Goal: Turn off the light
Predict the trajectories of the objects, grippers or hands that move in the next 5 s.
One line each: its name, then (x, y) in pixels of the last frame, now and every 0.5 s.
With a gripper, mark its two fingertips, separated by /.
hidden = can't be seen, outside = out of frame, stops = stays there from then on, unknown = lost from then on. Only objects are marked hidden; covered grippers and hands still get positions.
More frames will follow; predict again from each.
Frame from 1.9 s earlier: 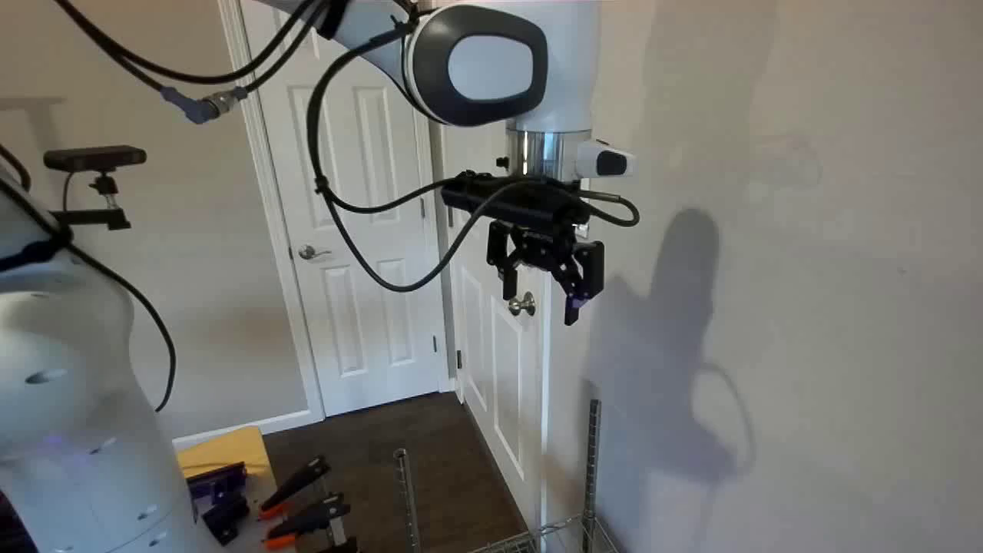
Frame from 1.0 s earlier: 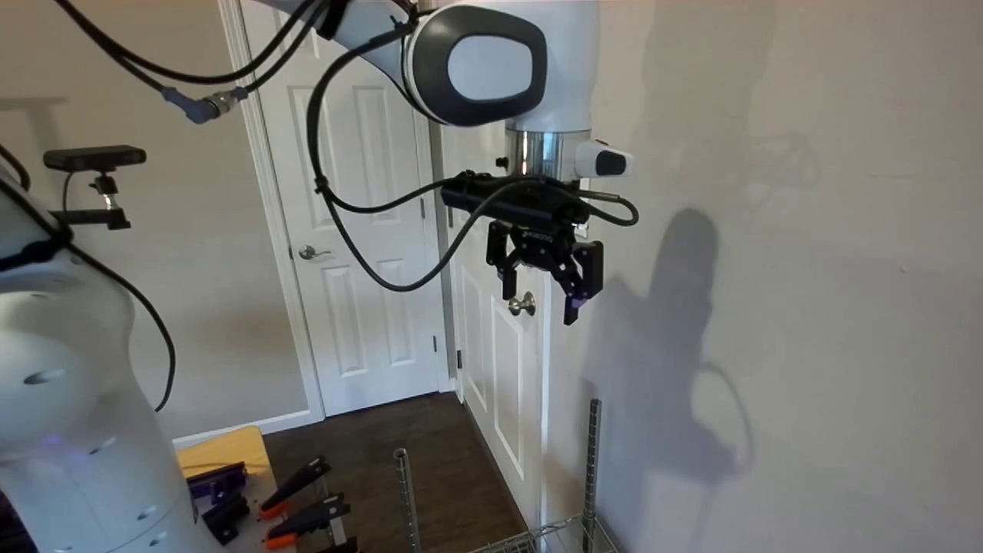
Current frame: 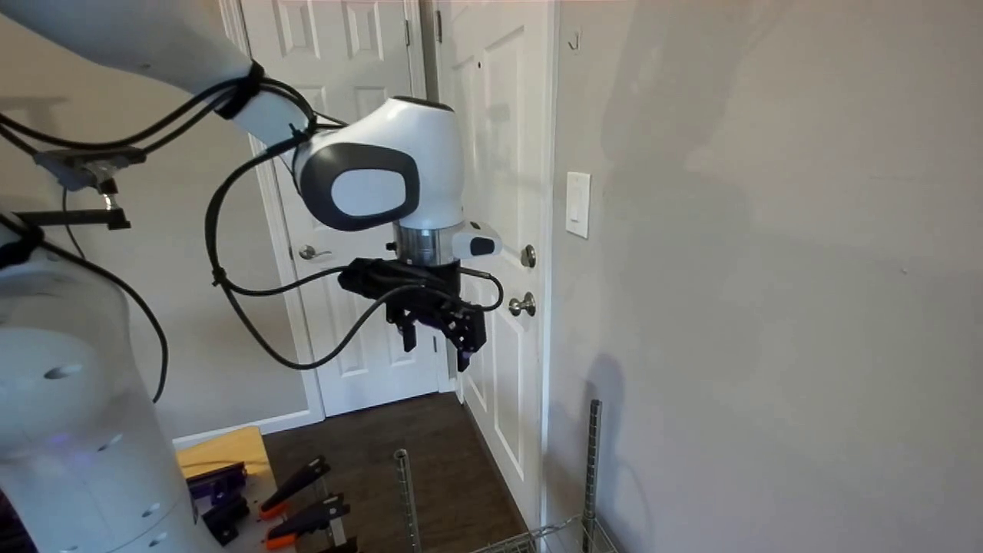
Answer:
gripper: (461, 368)/(413, 350) (478, 346)/(431, 333) (473, 314)/(431, 310) (500, 292)/(462, 288) (511, 270)/(476, 265) (531, 255)/(497, 250) (550, 214)/(516, 211) (574, 208)/(540, 203) (581, 223)/(547, 218) (597, 214)/(564, 212) (589, 225)/(559, 223)

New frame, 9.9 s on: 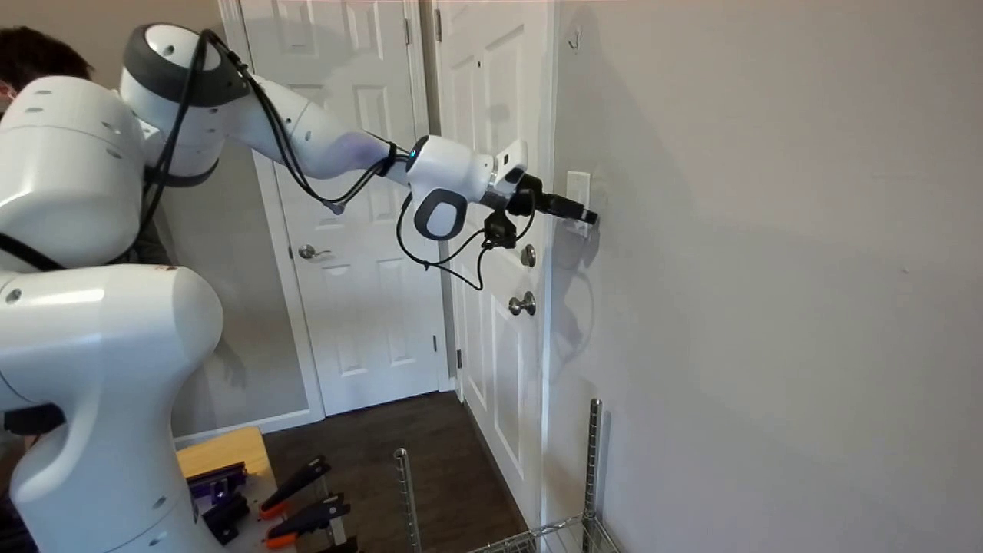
gripper: (595, 219)/(574, 215) (594, 222)/(573, 219) (579, 228)/(560, 223) (561, 238)/(546, 230) (569, 221)/(554, 213) (576, 218)/(560, 210) (589, 218)/(571, 211) (598, 220)/(578, 214) (599, 220)/(580, 214) (580, 227)/(562, 220) (562, 232)/(546, 223)

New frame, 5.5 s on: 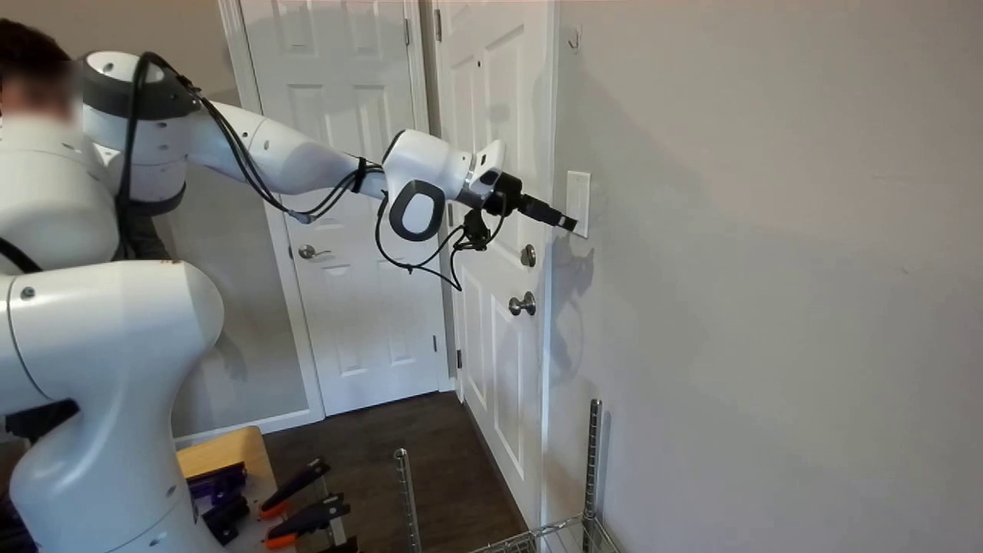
gripper: (574, 226)/(558, 217) (593, 222)/(575, 214) (600, 241)/(582, 231) (601, 243)/(583, 233) (583, 246)/(566, 236) (570, 243)/(553, 234) (579, 231)/(562, 222) (580, 230)/(563, 221) (589, 216)/(572, 207) (603, 225)/(584, 215) (603, 226)/(584, 215)

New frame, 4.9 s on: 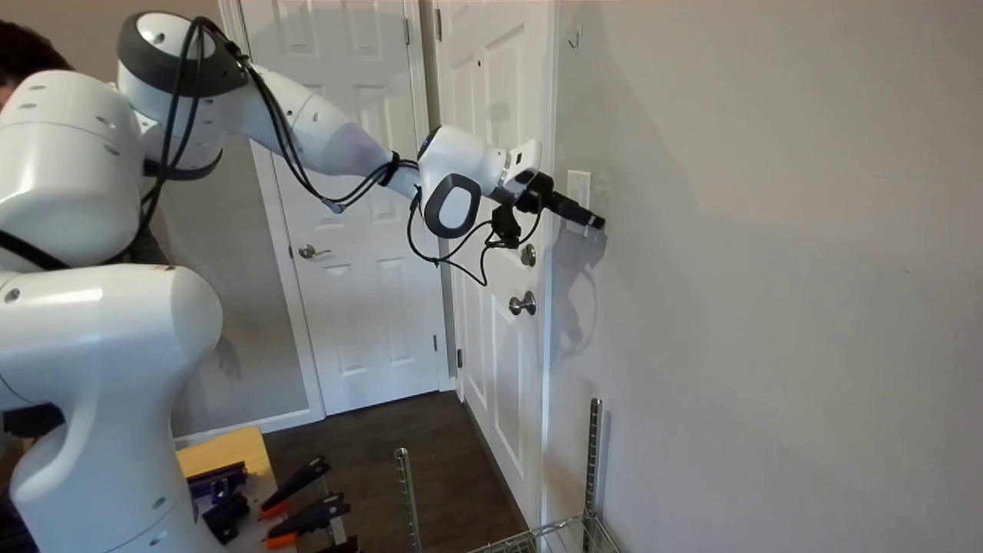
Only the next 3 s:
gripper: (603, 226)/(584, 215) (591, 233)/(573, 222) (573, 240)/(556, 230) (579, 228)/(561, 218) (588, 228)/(570, 219) (599, 225)/(579, 217) (590, 230)/(571, 219)

